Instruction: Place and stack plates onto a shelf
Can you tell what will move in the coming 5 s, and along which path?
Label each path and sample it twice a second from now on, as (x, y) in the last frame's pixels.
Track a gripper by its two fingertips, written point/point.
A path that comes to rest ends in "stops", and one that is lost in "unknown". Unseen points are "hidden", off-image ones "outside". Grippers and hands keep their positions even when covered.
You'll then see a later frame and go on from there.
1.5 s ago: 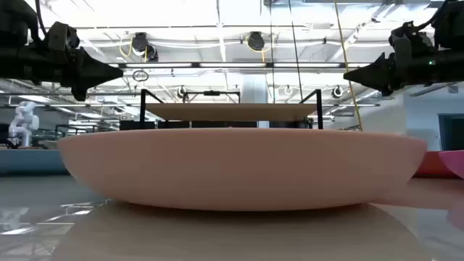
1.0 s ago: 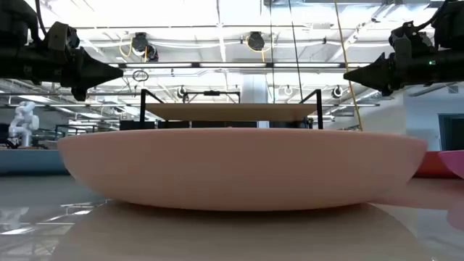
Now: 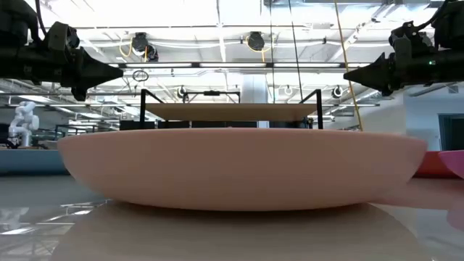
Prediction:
robot's right gripper: (344, 92)/(344, 92) (344, 92)/(344, 92) (344, 92)/(344, 92) (344, 92)/(344, 92) (344, 92)/(344, 92) (344, 91)/(344, 91) (345, 61)/(345, 62) (331, 60)/(331, 60) (305, 59)/(302, 61) (288, 115)/(280, 110) (279, 171)/(265, 159)

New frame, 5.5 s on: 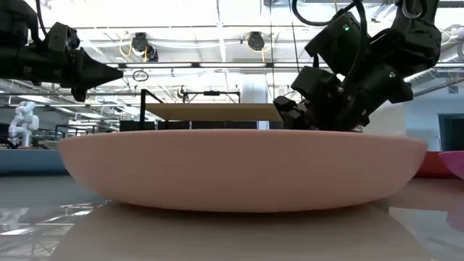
black plate: hidden hidden (249, 55) (257, 84) (263, 96) (265, 98) (268, 99) stops
robot's left gripper: (123, 75)/(123, 75) (123, 75)/(123, 75) (123, 75)/(123, 75) (123, 75)/(123, 75) (123, 75)/(123, 75) (123, 75)/(123, 75) (123, 75)/(123, 75) (123, 75)/(123, 75) (123, 76)/(123, 76) (123, 72)/(123, 72) (120, 55)/(120, 55)
robot's right gripper: (271, 185)/(264, 176) (242, 120)/(241, 120) (255, 47)/(255, 47) (259, 88)/(259, 88) (254, 105)/(255, 103) (255, 106)/(256, 103) (261, 105)/(263, 103) (261, 81)/(263, 79) (261, 53)/(262, 52) (259, 51)/(260, 51) (257, 48)/(258, 48)

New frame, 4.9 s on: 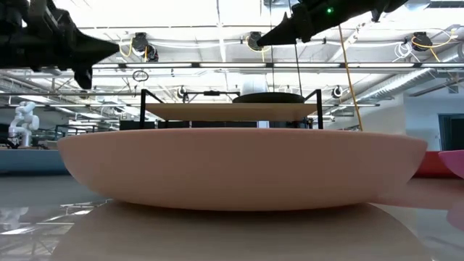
blue plate: (35, 162) (35, 162) (35, 162) (35, 162) (35, 162) (37, 160) (127, 104) (230, 39) (259, 55) (267, 80) (269, 86)
robot's left gripper: (119, 48)/(119, 48) (116, 95)/(116, 95) (95, 106)/(95, 106) (83, 129)/(78, 133) (78, 140)/(68, 146) (57, 167)/(51, 171) (112, 86)/(111, 86) (223, 42)/(223, 42) (246, 57)/(245, 57) (253, 79)/(253, 81) (250, 75)/(249, 81)
robot's right gripper: (257, 49)/(258, 49) (258, 51)/(259, 51) (256, 45)/(257, 45) (255, 37)/(256, 37) (255, 38)/(256, 38) (255, 38)/(256, 38) (275, 16)/(277, 15) outside outside stops

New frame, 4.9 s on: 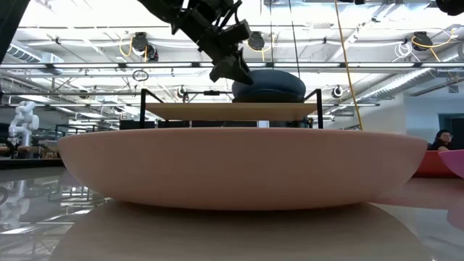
blue plate: (269, 86) (268, 89) (268, 93) stops
magenta plate: hidden hidden hidden hidden hidden hidden hidden hidden hidden (346, 91) (282, 73)
robot's left gripper: (252, 77)/(250, 82) (238, 24)/(240, 28) outside (182, 27)/(184, 19) (172, 23)/(173, 15) (171, 26)/(172, 17) (171, 27)/(172, 18) (171, 28)/(172, 19) (171, 28)/(172, 19) (171, 29)/(172, 20) (172, 18)/(172, 10)
robot's right gripper: outside outside (313, 16)/(316, 15) (308, 15)/(311, 15) (316, 63)/(316, 64) (362, 138)/(363, 136) (361, 152)/(362, 149) (365, 164)/(368, 159) (365, 159)/(366, 159) (330, 82)/(330, 82) (272, 56)/(272, 56)

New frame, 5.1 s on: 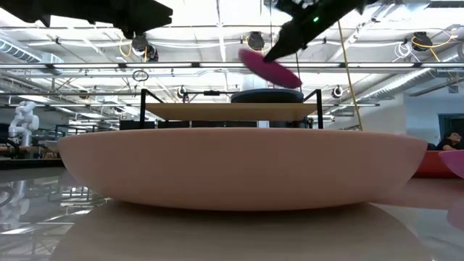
magenta plate: (270, 69) (266, 91) stops
beige plate: hidden hidden hidden hidden hidden hidden hidden hidden (229, 21) (261, 57) (262, 68)
robot's left gripper: (172, 20)/(172, 13) (171, 26)/(172, 18) (159, 45)/(157, 36) (46, 108)/(25, 95) outside outside outside (160, 37)/(159, 36) (223, 31)/(223, 30) (242, 77)/(243, 76) (244, 72)/(248, 67)
robot's right gripper: (266, 65)/(266, 65) (261, 76)/(262, 74) (273, 18)/(276, 19) (275, 19)/(277, 20) (278, 18)/(280, 20) (279, 12)/(281, 15) outside outside outside outside outside

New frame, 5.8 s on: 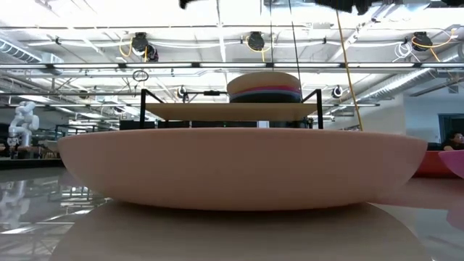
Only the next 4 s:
red plate: (423, 165) (423, 165) (423, 165) (423, 165) (423, 165) (423, 165) (423, 165) (385, 142) (308, 90)
robot's left gripper: outside outside (157, 18)/(157, 10) (157, 17)/(157, 10) (157, 19)/(157, 12) (158, 21)/(157, 14) (158, 28)/(158, 20) stops
robot's right gripper: (310, 3)/(314, 6) (291, 22)/(295, 23) (261, 69)/(263, 67) (265, 80)/(265, 80) (306, 73)/(306, 73) (365, 130)/(358, 131) (367, 161)/(362, 160) (374, 174)/(372, 173) (323, 70)/(322, 70)

